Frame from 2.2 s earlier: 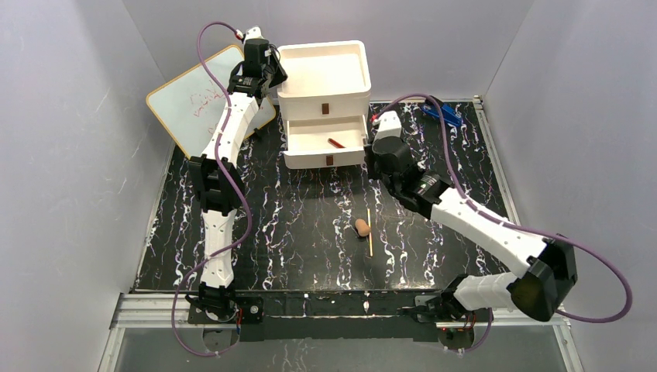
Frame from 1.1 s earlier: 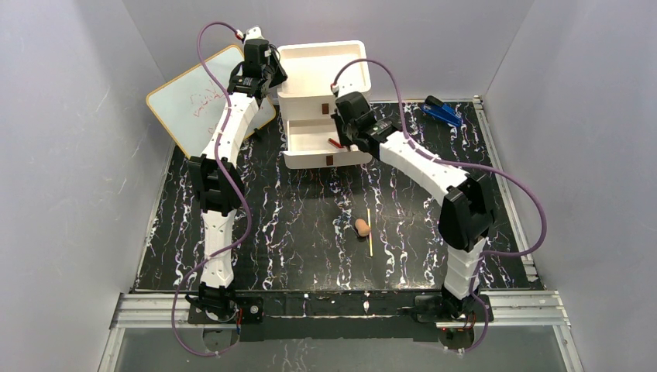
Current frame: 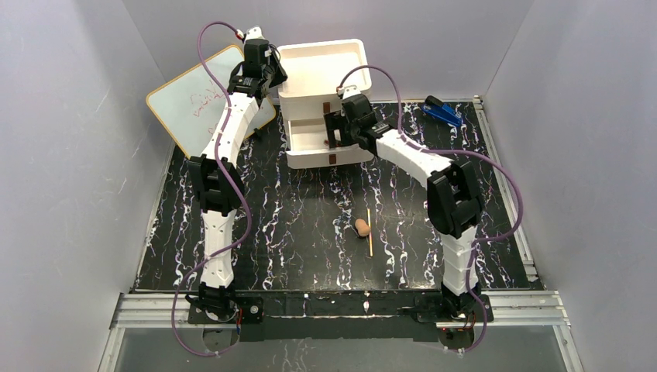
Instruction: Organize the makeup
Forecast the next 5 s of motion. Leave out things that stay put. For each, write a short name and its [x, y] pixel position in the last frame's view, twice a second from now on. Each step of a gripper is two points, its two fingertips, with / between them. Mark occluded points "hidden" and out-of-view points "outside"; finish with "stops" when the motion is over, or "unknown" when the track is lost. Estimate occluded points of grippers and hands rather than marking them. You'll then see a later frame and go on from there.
white middle drawer: [330, 143] [330, 143] [329, 142] [328, 135] [325, 121] [325, 120] [325, 121] [324, 121] [324, 122] [323, 128] [324, 132]
white bottom drawer: hidden hidden hidden hidden [325, 137] [325, 137] [325, 137] [326, 139] [326, 145] [322, 162] [324, 165]
robot's right gripper: [331, 138]/[356, 132] [329, 133]/[360, 126] [319, 182]/[347, 179] [309, 150]/[337, 147] [322, 118]/[349, 115] [318, 127]/[343, 124] [324, 142]/[347, 140] [329, 140]/[332, 140] [331, 158]/[331, 158] [319, 190]/[324, 189] [336, 216]/[365, 213]

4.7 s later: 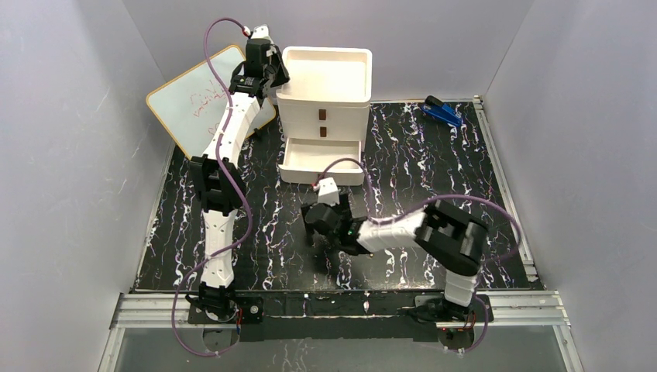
white drawer organizer: [324, 103] [323, 107] [321, 111] [320, 113] [318, 115] stops
white middle drawer: [323, 128] [324, 135] [323, 139] [322, 141] [320, 144] stops
white bottom drawer: [321, 162] [326, 167] [326, 172] [326, 174] stops
robot's left gripper: [285, 74]/[289, 72] [280, 86]/[284, 85] [275, 93]/[279, 91] [273, 98]/[276, 96] [271, 101]/[274, 100] stops
robot's right gripper: [310, 216]/[337, 209] [354, 222]/[380, 220] [361, 228]/[379, 227] [362, 220]/[362, 220] [345, 169]/[345, 169] [345, 160]/[345, 160] [335, 160]/[360, 154] [359, 160]/[385, 159] [369, 210]/[388, 210] [363, 223]/[373, 222] [363, 222]/[363, 222]

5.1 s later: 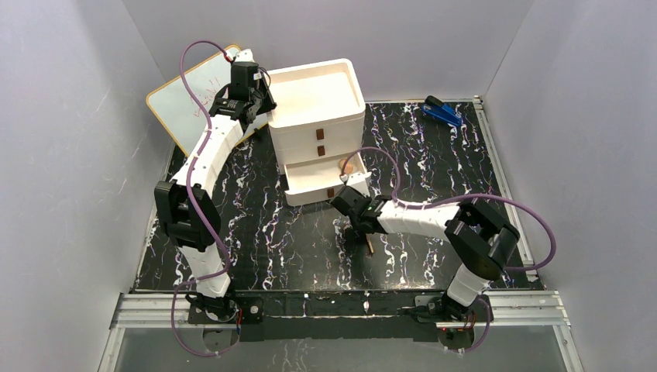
white bottom drawer: [326, 179] [326, 179] [325, 180] [324, 182] [323, 185] [322, 186] [322, 186] [322, 182] [319, 172] [318, 167] [318, 165]
thin wooden makeup pencil: [363, 232] [340, 199] hidden hidden hidden [331, 180] [331, 180] [330, 174] [330, 163] hidden hidden
robot's right gripper: [363, 220]/[363, 220] [312, 172]/[312, 172] [307, 176]/[307, 176] [320, 179]/[323, 161] [314, 177]/[322, 149] [315, 155]/[344, 136] [327, 202]/[356, 200] [308, 200]/[336, 198] [307, 176]/[334, 174] [303, 164]/[330, 160] [321, 165]/[349, 162]

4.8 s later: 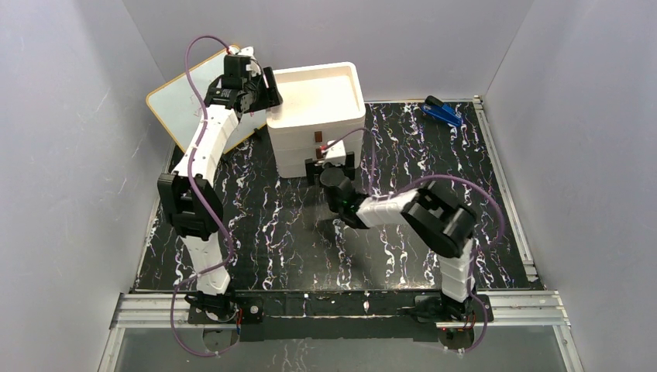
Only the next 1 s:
robot's left gripper: [266, 105]/[282, 100] [256, 98]/[282, 90] [225, 60]/[259, 58]
robot's right gripper: [312, 164]/[339, 160] [340, 166]/[371, 161] [359, 157]/[393, 148]

